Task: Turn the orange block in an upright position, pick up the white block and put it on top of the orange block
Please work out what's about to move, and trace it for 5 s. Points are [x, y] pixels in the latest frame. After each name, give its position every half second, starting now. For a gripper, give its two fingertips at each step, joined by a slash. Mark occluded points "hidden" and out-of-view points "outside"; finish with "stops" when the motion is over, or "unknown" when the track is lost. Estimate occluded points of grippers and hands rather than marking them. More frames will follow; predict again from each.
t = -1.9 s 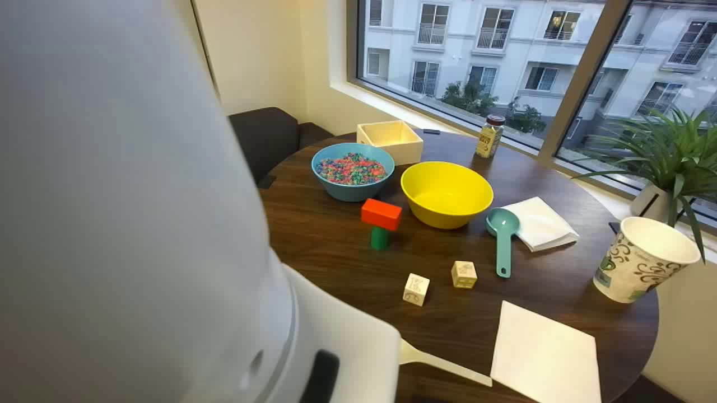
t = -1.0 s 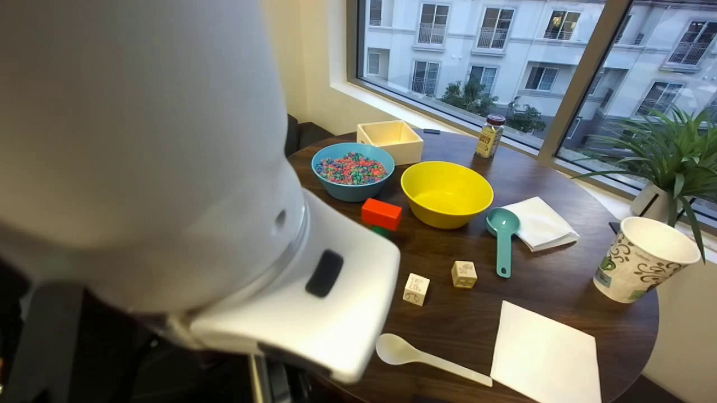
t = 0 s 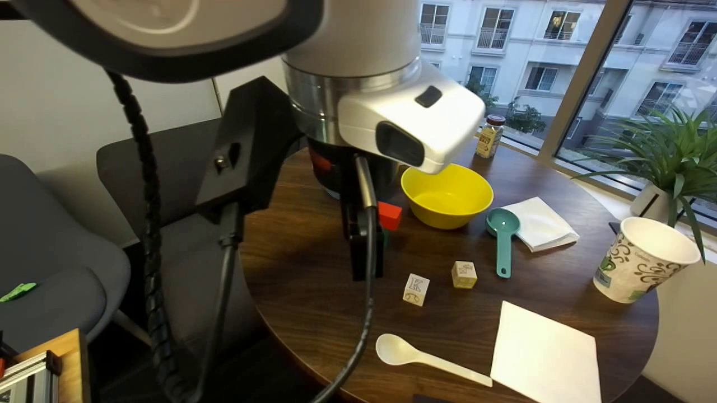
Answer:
gripper: [366, 276]/[355, 216] [390, 269]/[379, 214] [413, 256]/[402, 202] [416, 244]/[415, 192] [406, 250]/[410, 203] [402, 237]/[411, 193] [392, 237]/[402, 195] [393, 240]/[403, 200] [390, 243]/[401, 201] [388, 240]/[395, 213] [390, 234]/[394, 219]

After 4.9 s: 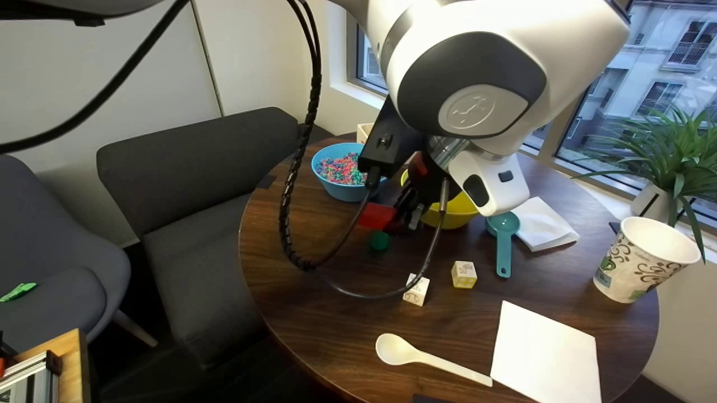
orange block: [379, 216] [387, 201] [393, 171] [390, 168] [380, 164] [370, 159] [364, 159] [370, 173] [375, 188] [379, 197] [379, 199]
gripper: [389, 235]/[393, 221] [403, 220]/[404, 205] [415, 180]/[413, 168] [413, 172]/[411, 161] [416, 172]/[413, 161] [394, 161]/[394, 154] [381, 152]/[383, 146] [384, 174]/[389, 167] [386, 187]/[392, 179] stops

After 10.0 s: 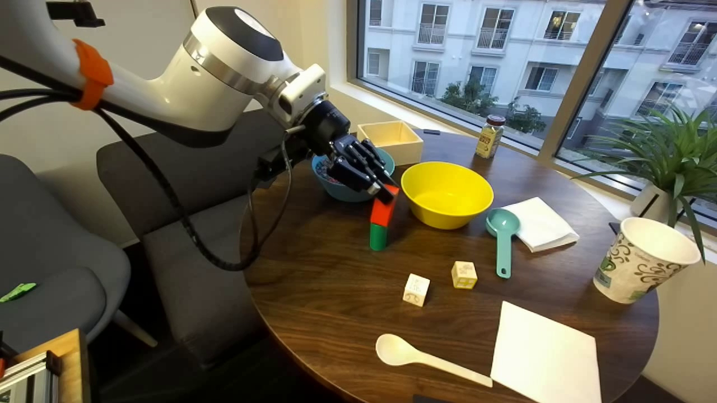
orange block: [384, 206] [384, 205] [384, 203] [384, 205] [383, 210] [383, 204] [381, 197] [377, 193] [373, 191] [374, 202] [376, 211]
gripper: [392, 198]/[396, 190] [389, 196]/[394, 188] [379, 197]/[392, 179] [385, 197]/[393, 185] [388, 196]/[393, 188] [389, 190]/[394, 183] [385, 180]/[390, 172] [385, 180]/[390, 172] [376, 175]/[382, 167] [371, 196]/[378, 186] [377, 197]/[386, 186]

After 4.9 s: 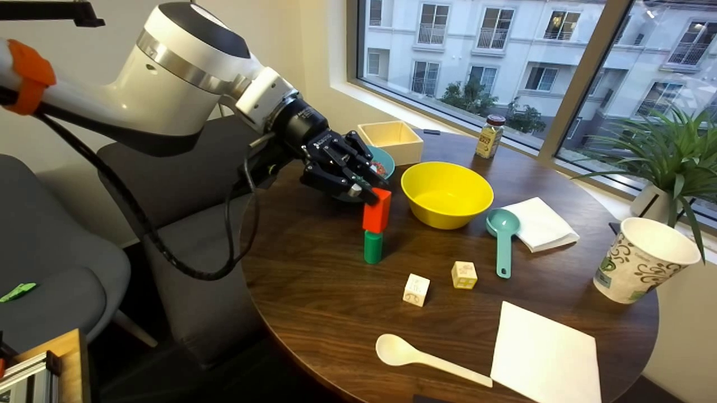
gripper: [377, 197]/[385, 186] [375, 200]/[384, 188] [374, 204]/[383, 192] [371, 207]/[383, 192] [359, 214]/[385, 181] [384, 194]/[411, 152] [391, 186]/[418, 139] [389, 197]/[420, 151] [388, 236]/[426, 192] [379, 272]/[415, 223] [375, 277]/[411, 228]

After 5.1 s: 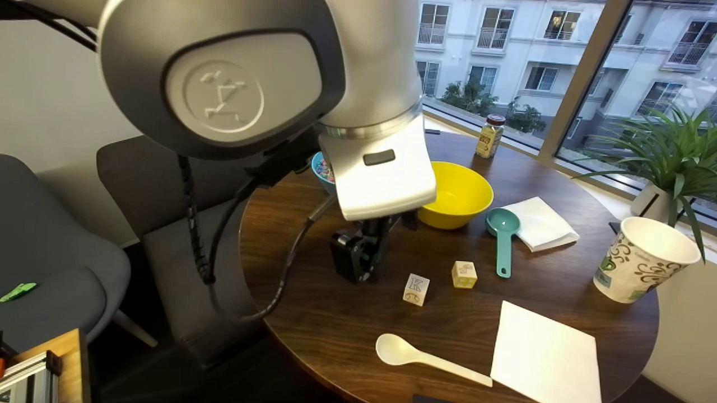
white block: [416, 289] [416, 289] [416, 289] [416, 289] [416, 289] [420, 275] [424, 232] [401, 185] [381, 184] [376, 192] [374, 197]
gripper: [373, 280]/[409, 231] [370, 308]/[398, 254] [389, 318]/[404, 265] [403, 315]/[413, 264] [408, 313]/[414, 276] [414, 293]/[416, 275] [415, 244]/[418, 226] [393, 196]/[398, 180] [370, 193]/[378, 178] [367, 202]/[375, 188] [366, 207]/[374, 194]

